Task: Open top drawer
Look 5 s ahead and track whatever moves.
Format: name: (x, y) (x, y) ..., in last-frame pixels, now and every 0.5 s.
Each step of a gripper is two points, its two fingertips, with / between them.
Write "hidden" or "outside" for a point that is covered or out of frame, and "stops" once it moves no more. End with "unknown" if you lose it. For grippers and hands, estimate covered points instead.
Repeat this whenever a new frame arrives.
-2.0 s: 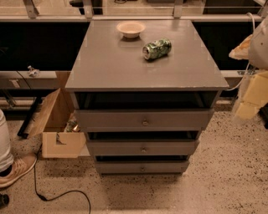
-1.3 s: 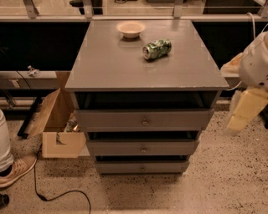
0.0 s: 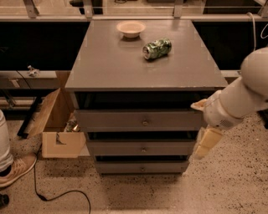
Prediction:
robot gripper with tan fingers: (191, 106)/(196, 158) (186, 110)/(190, 157) (183, 110)/(188, 155) (180, 107)/(186, 152) (175, 104)/(184, 146) (172, 103)/(182, 142) (171, 105)/(180, 139) (173, 107)/(178, 131) (175, 110)/(178, 126) stops

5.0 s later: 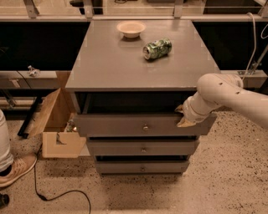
gray top drawer: (145, 119) (145, 119) (145, 120) (145, 120) (145, 120) (145, 123) (146, 127) (146, 128) (146, 129) (146, 130) (146, 131)
robot gripper with tan fingers: (175, 110)/(178, 126) (175, 111)/(179, 131) (176, 109)/(185, 137) (176, 107)/(192, 142) (179, 111)/(194, 145) (182, 118)/(190, 141) (184, 127)/(190, 139) (186, 128)/(190, 139) (187, 130)/(191, 142) (187, 132)/(191, 144) (188, 133)/(192, 146)

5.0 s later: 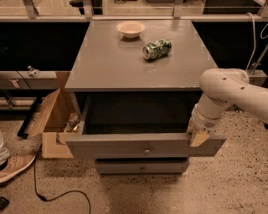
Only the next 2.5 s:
gray top drawer: (146, 131) (146, 132) (146, 132) (147, 137) (147, 142) (147, 145)
robot gripper with tan fingers: (188, 133)/(192, 146) (188, 129)/(201, 161) (192, 133)/(206, 167) (200, 141)/(207, 164) (205, 151)/(210, 165) (207, 155)/(212, 168)

